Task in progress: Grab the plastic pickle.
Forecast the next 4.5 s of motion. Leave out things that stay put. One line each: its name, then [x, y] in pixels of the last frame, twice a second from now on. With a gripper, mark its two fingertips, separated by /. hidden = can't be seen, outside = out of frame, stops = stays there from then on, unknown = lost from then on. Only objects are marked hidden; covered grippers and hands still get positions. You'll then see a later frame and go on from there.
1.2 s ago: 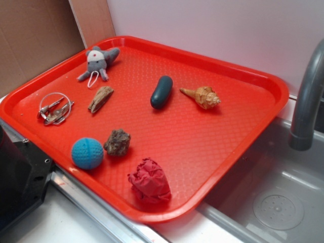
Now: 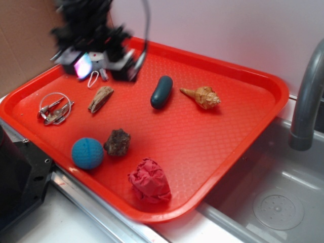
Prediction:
dark green plastic pickle: [162, 92] [162, 92] [162, 92] [165, 92] [180, 93] [161, 92] [143, 95] [137, 96] stops
tan spiral seashell: [204, 97] [204, 97] [204, 97] [207, 94] [226, 75] [219, 71] [215, 73] stops
robot's right gripper: [90, 75]/[128, 79] [98, 97]/[134, 104] [98, 97]/[134, 104] [136, 88]/[173, 91] [170, 87]/[207, 90] [174, 85]/[209, 88] [140, 77]/[171, 81] [127, 69]/[150, 78] [114, 91]/[151, 90] [118, 102]/[156, 99]

